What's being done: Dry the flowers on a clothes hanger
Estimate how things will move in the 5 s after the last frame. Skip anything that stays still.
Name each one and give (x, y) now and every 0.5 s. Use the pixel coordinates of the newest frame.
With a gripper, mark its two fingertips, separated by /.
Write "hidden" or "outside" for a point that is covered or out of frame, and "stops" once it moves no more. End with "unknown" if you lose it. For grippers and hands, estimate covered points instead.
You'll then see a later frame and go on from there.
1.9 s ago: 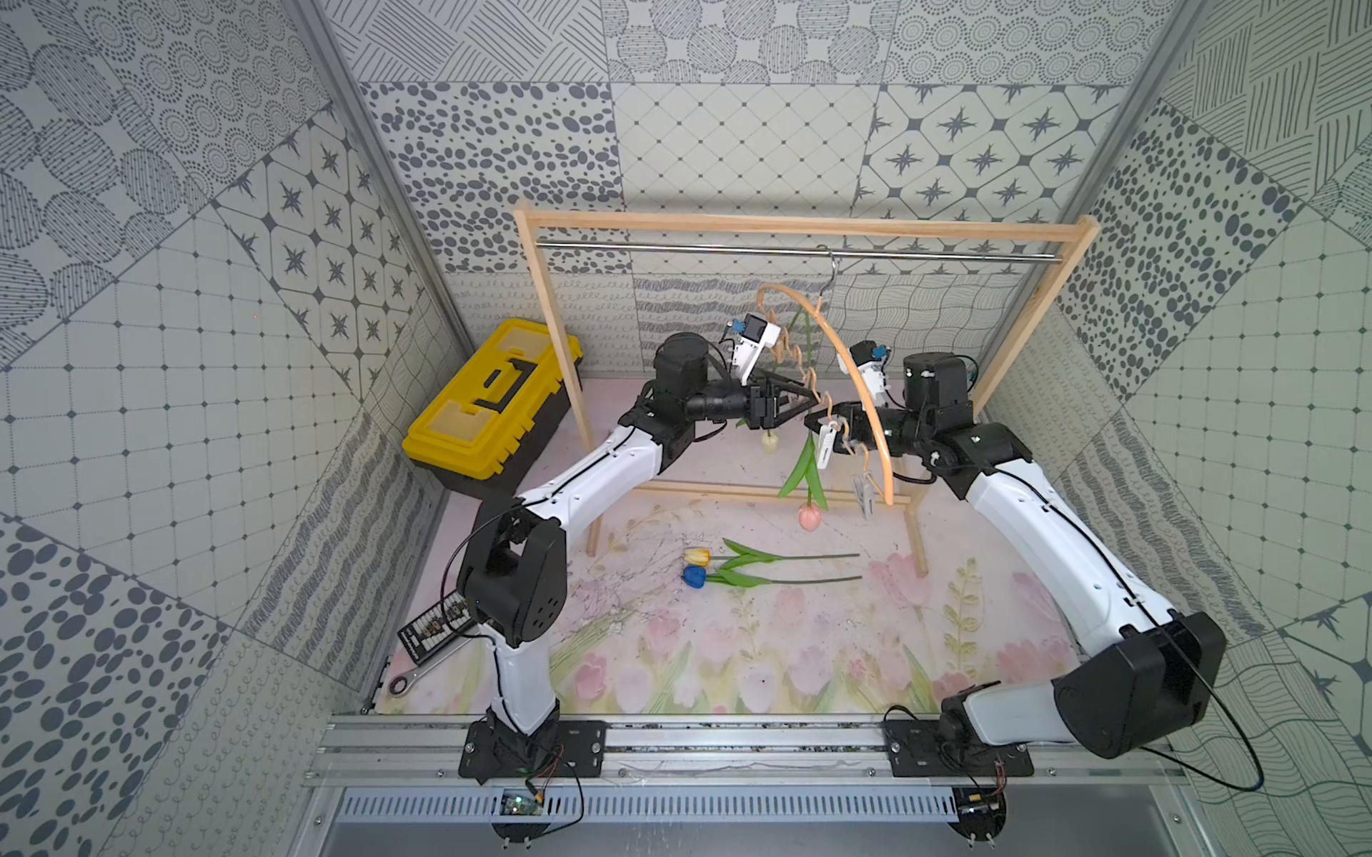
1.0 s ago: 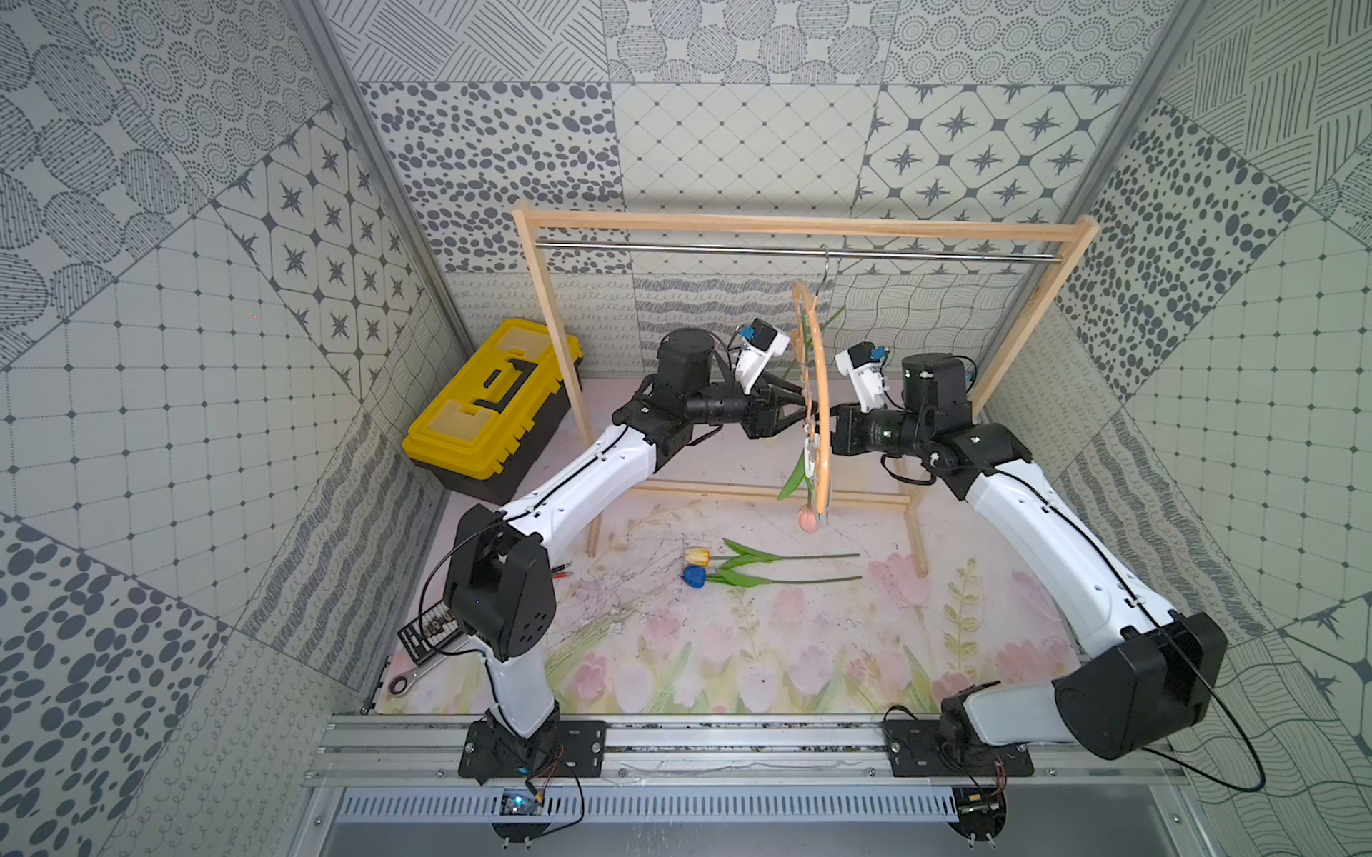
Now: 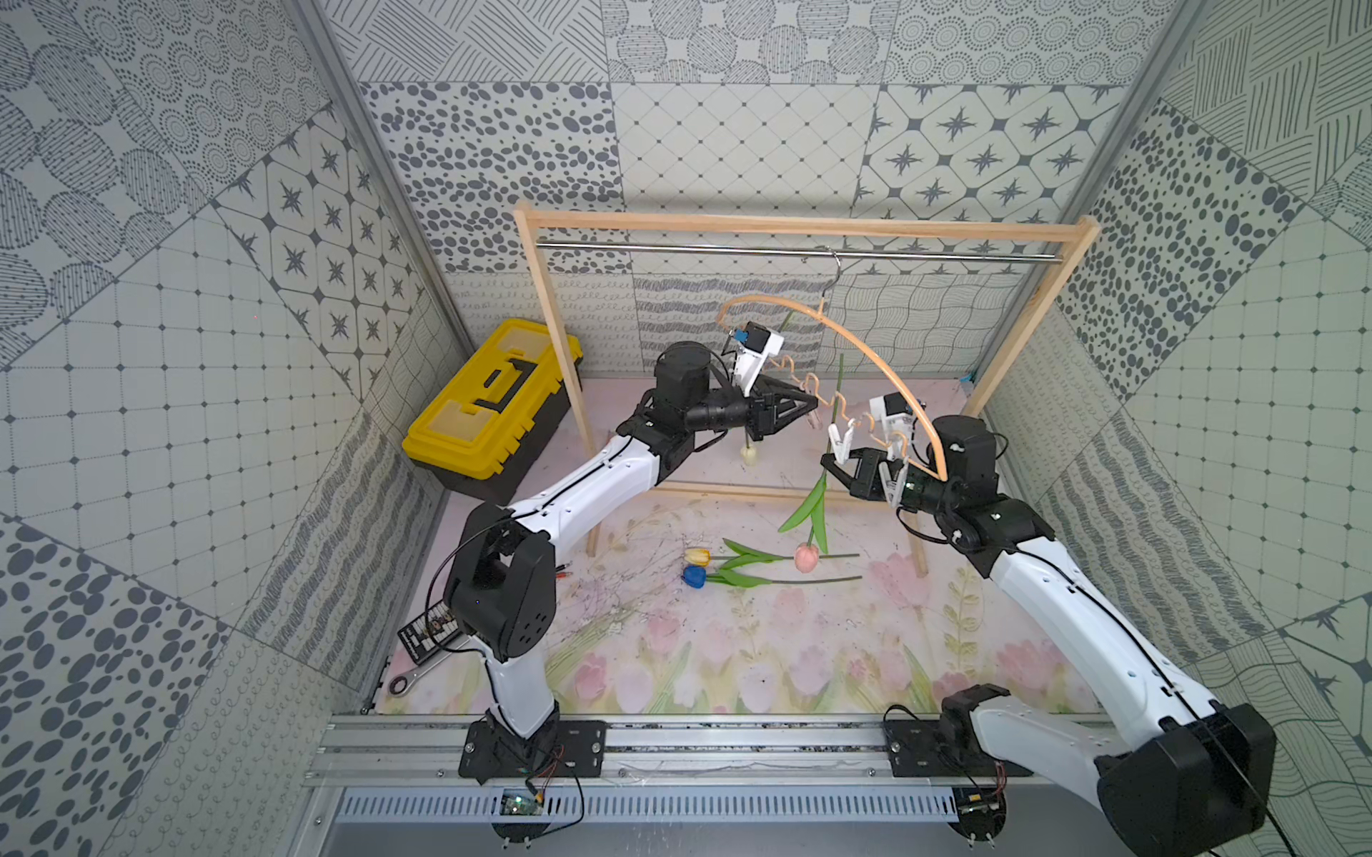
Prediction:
pink tulip: (821, 484) (811, 478) (806, 471) (806, 466) (800, 461) (798, 401) (793, 418) stops
yellow tulip: (759, 555) (759, 555) (759, 555) (759, 555) (759, 555) (759, 555) (759, 555) (759, 555) (757, 555) (745, 554) (727, 550)
robot's left gripper: (811, 398)/(817, 404) (811, 396)/(817, 402) (812, 396)/(817, 401) (808, 396)/(818, 406) (791, 401)/(809, 415) (735, 447)/(757, 458) (781, 526)/(792, 537) (807, 550)/(813, 562) (809, 552)/(810, 555) (791, 543)/(791, 544) (764, 508)/(765, 510)
robot's right gripper: (823, 459)/(825, 460) (809, 450)/(810, 450) (807, 440)/(809, 440) (807, 436)/(809, 436) (806, 438)/(812, 438) (861, 482)/(882, 488) (871, 538)/(890, 546) (871, 539)/(888, 547) (871, 540)/(887, 548) (868, 536)/(882, 543) (842, 546)/(852, 552)

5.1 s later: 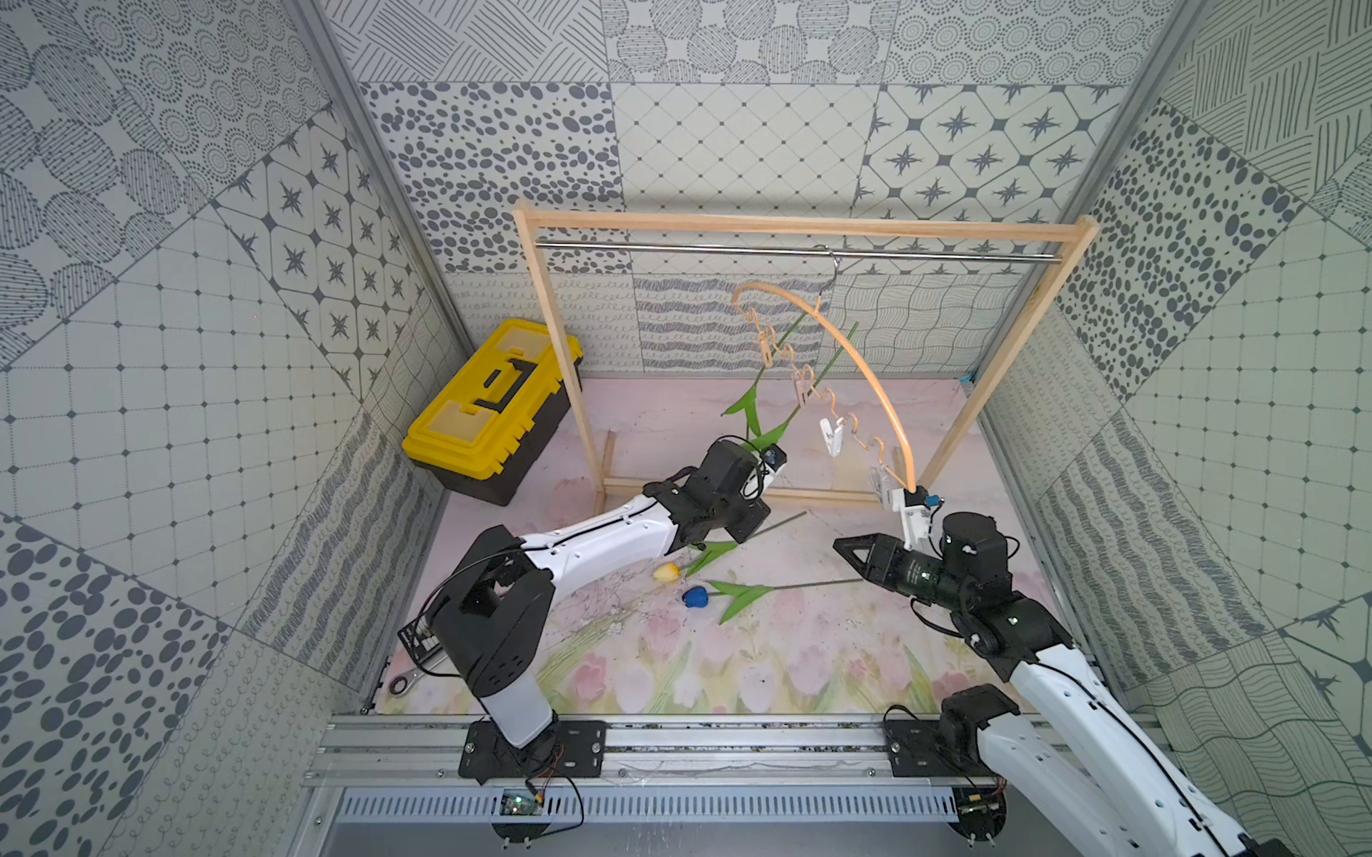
yellow tulip: (722, 548) (725, 548) (722, 548) (720, 546) (720, 546) (723, 550) (743, 561) (783, 576) (797, 582) stops
robot's left gripper: (757, 502)/(758, 503) (743, 504)/(759, 516) (758, 529)/(766, 540) (752, 527)/(757, 535) (742, 538)/(744, 541) (747, 539)/(748, 541) (761, 536)/(762, 537) (795, 548)/(796, 548) (807, 545)/(808, 545) stops
robot's right gripper: (835, 544)/(843, 549) (827, 541)/(836, 545) (831, 544)/(840, 547) (832, 545)/(841, 549) (835, 548)/(843, 552) (833, 549)/(842, 552) (808, 552)/(816, 554) (799, 549)/(809, 552) (804, 541)/(812, 545) stops

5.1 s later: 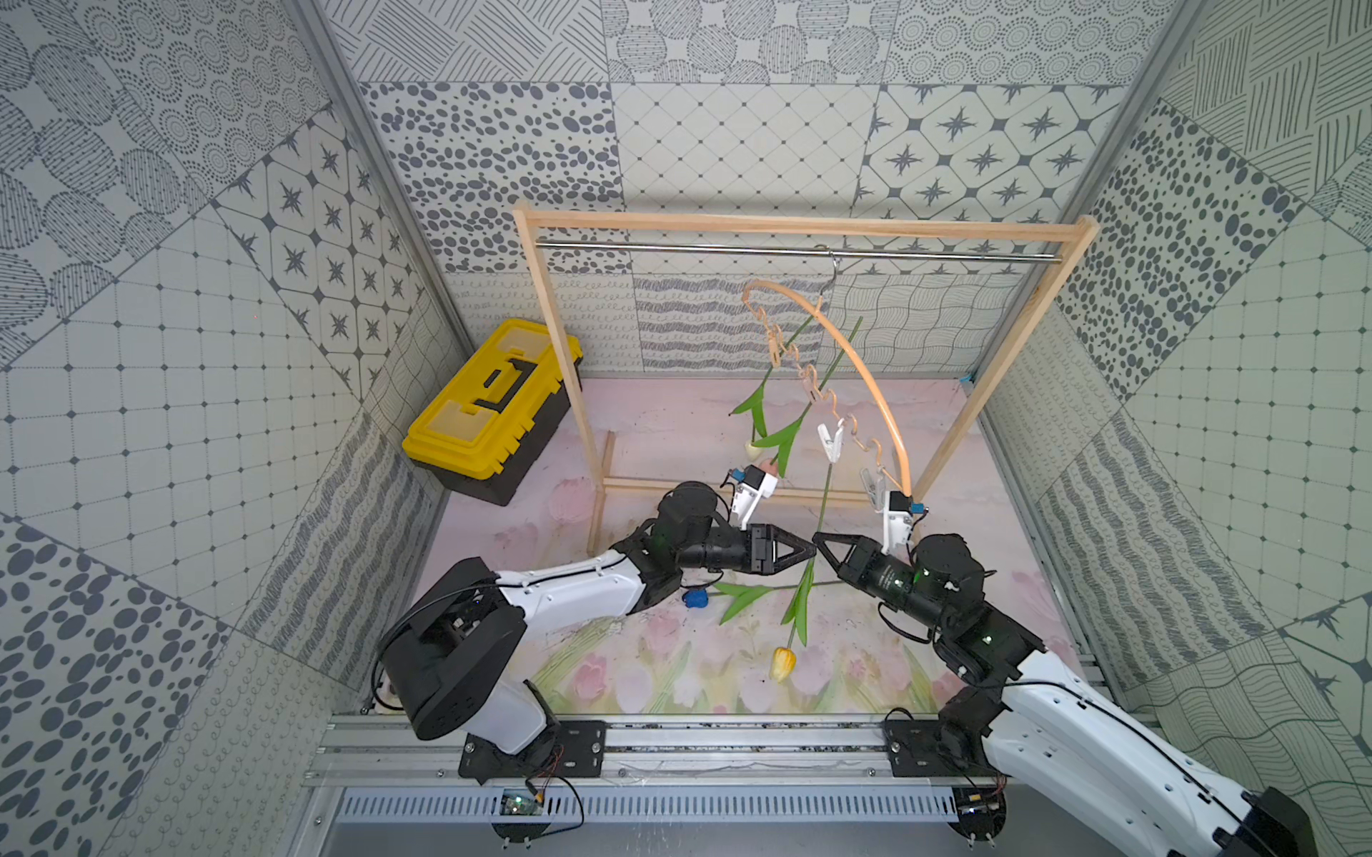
yellow tulip: (804, 587) (827, 598) (832, 601) (832, 602) (829, 596) (823, 567) (817, 527) (818, 527) (820, 529) (811, 508) (794, 474)
robot's left gripper: (803, 550)/(814, 550) (801, 469)/(821, 480) (812, 445)/(839, 467) (829, 433)/(851, 451) (838, 431)/(849, 440) (841, 437)/(851, 444) (841, 437)/(851, 443) (840, 436)/(850, 442) (835, 434)/(857, 447) (817, 440)/(844, 455) (760, 478)/(787, 493)
robot's right gripper: (815, 536)/(816, 537) (842, 552)/(843, 553) (842, 553)/(843, 553) (843, 554)/(844, 554) (842, 554)/(843, 555) (834, 507)/(835, 507) (827, 472)/(828, 472) (827, 471)/(828, 471) (828, 474)/(830, 474) (834, 490)/(847, 489) (871, 535)/(897, 542)

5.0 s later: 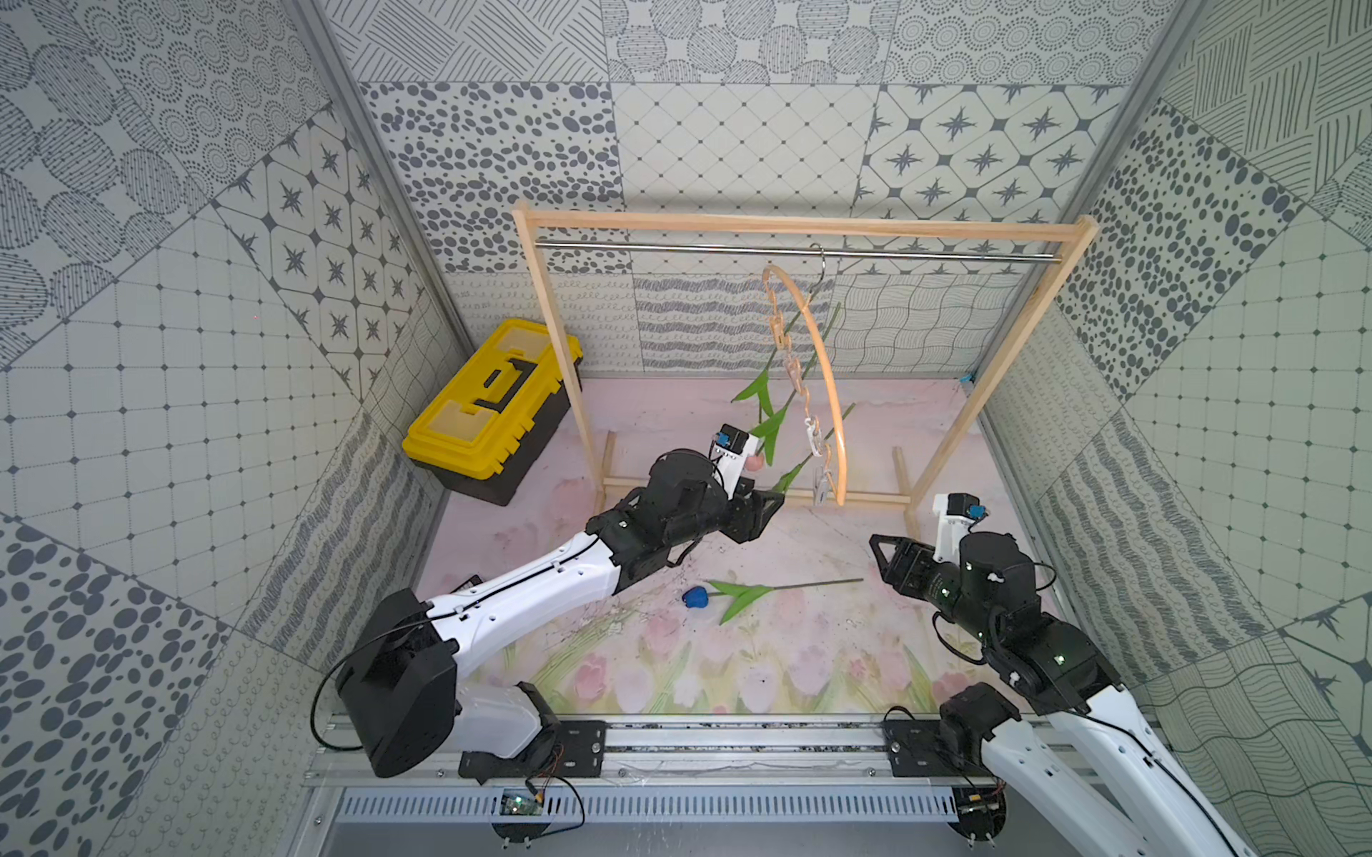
peach arched clip hanger: (812, 373) (810, 375) (805, 373) (799, 375) (794, 375) (790, 374) stops
cream white tulip: (767, 371) (780, 381) (780, 372) (785, 375) (790, 371) (807, 385) (825, 384) (847, 392) stops
yellow tulip: (793, 471) (802, 480) (768, 476) (772, 476) (772, 472) (766, 473) (757, 463) (744, 456) (745, 454) (748, 456) (753, 463)
blue tulip: (757, 591) (757, 591) (757, 591) (780, 595) (809, 590) (823, 606) (834, 602) (843, 600) (847, 565) (840, 543) (818, 541)
robot's left gripper: (756, 484)/(783, 498) (777, 570)/(790, 587) (800, 583)/(803, 591) (814, 580)/(815, 581) (844, 542)/(844, 542) (841, 551)/(842, 551) (848, 541)/(849, 541) (843, 556)/(858, 554) (755, 584)/(777, 593) (644, 521)/(683, 523) (652, 467)/(691, 475)
robot's right gripper: (872, 538)/(898, 546) (878, 551)/(903, 563) (883, 557)/(904, 568) (888, 553)/(907, 562) (860, 575)/(874, 581) (843, 569)/(855, 574) (835, 569)/(841, 572) (845, 569)/(847, 570) (858, 547)/(859, 547) (837, 513)/(838, 512) (810, 514)/(811, 513)

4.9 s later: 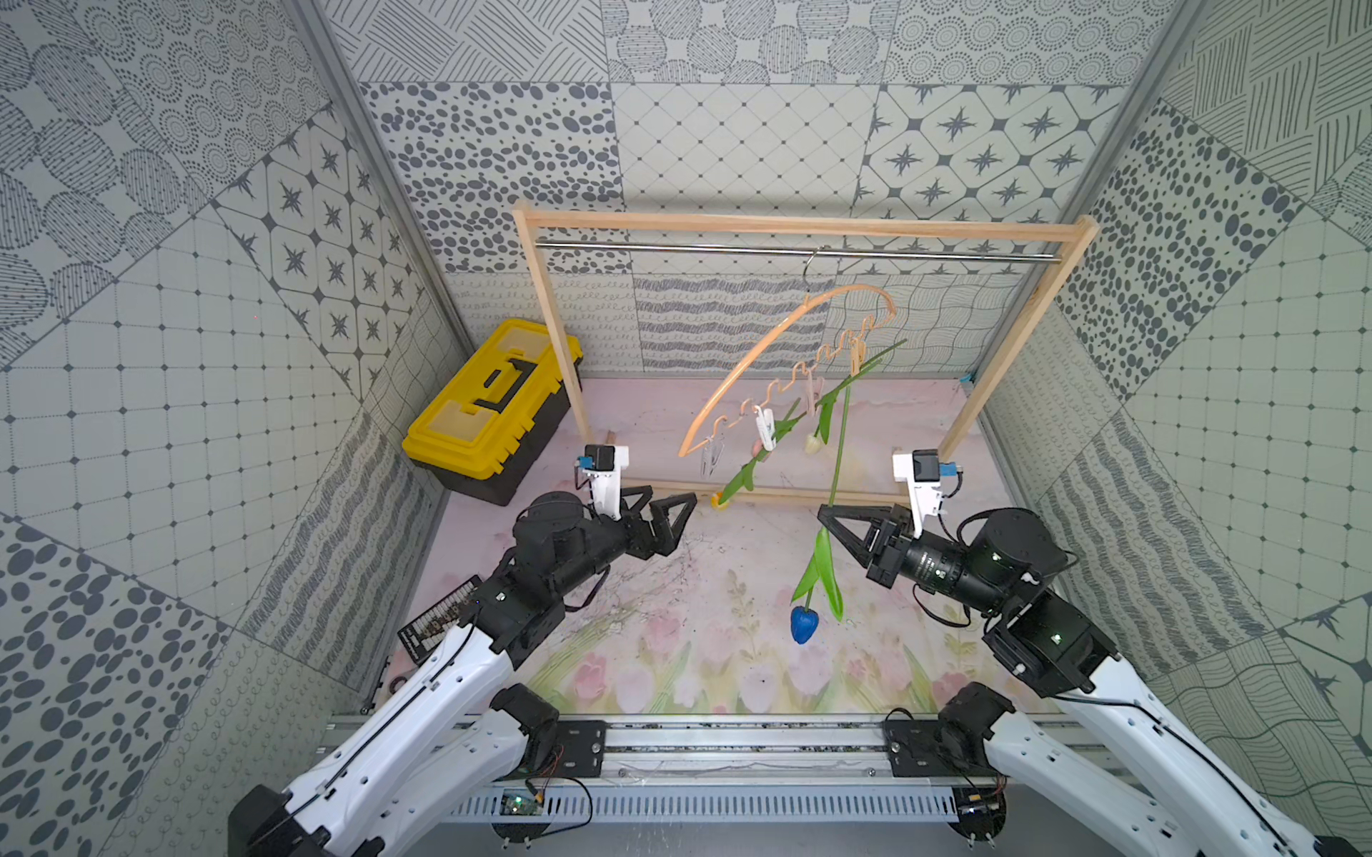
cream white tulip: (840, 390) (830, 379) (808, 373) (780, 375) (779, 375) (782, 373) (770, 371) stops
yellow tulip: (750, 463) (761, 465) (776, 469) (787, 476) (791, 473) (793, 471) (791, 471) (785, 473) (792, 468) stops
robot's left gripper: (651, 489)/(692, 496) (687, 445)/(710, 463) (731, 478)/(740, 501) (770, 488)/(783, 521) (796, 467)/(812, 500) (815, 470)/(825, 498) (819, 484)/(822, 497) (824, 489)/(825, 494) (831, 481)/(833, 486) stops
robot's right gripper: (818, 513)/(819, 511) (799, 517)/(800, 515) (793, 510)/(794, 509) (794, 513)/(796, 512) (804, 516)/(806, 515) (818, 516)/(820, 515) (834, 524)/(836, 523) (830, 539)/(832, 539) (820, 535)/(822, 534) (809, 540)/(811, 539) (804, 531)/(806, 530)

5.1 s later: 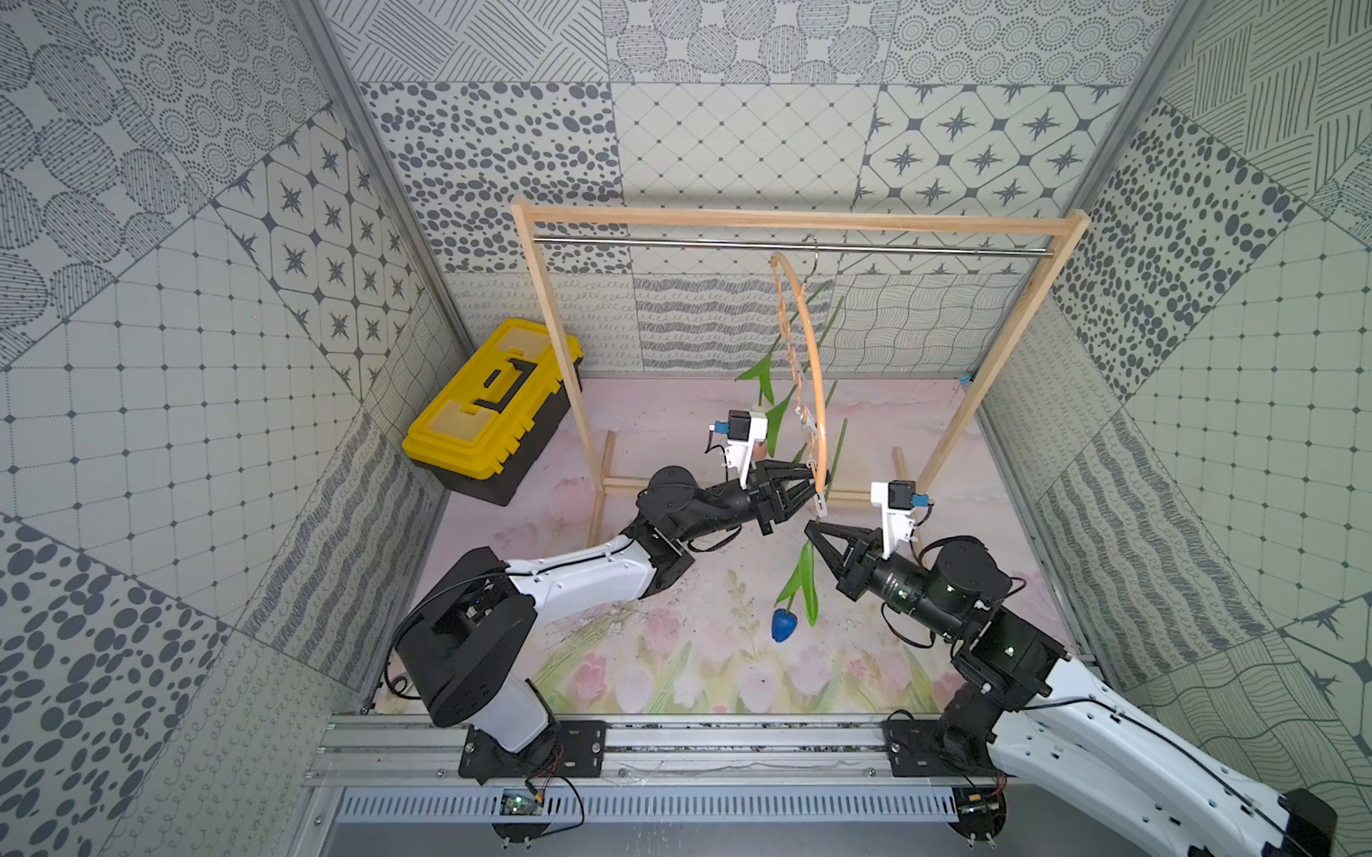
cream white tulip: (767, 360) (763, 362) (774, 364) (770, 358) (774, 358) (769, 364) (761, 368) (757, 375) (742, 362) stops
blue tulip: (806, 551) (804, 542) (810, 546) (798, 546) (795, 548) (802, 531) (805, 531) (827, 503) (819, 514) (843, 503) (838, 499)
robot's left gripper: (826, 472)/(828, 476) (823, 470)/(825, 473) (820, 470)/(823, 474) (817, 469)/(820, 472) (813, 467)/(820, 475) (796, 475)/(810, 486) (710, 460)/(748, 465) (544, 467)/(602, 450) (507, 523)/(560, 504) (524, 531)/(575, 517) (543, 510)/(593, 501)
robot's right gripper: (806, 528)/(808, 527) (807, 518)/(809, 517) (812, 523)/(814, 522) (799, 524)/(800, 523) (798, 524)/(800, 523) (798, 529)/(811, 525) (892, 489)/(942, 502) (967, 491)/(1011, 533) (969, 508)/(1022, 543) (895, 492)/(946, 503) (886, 482)/(937, 488)

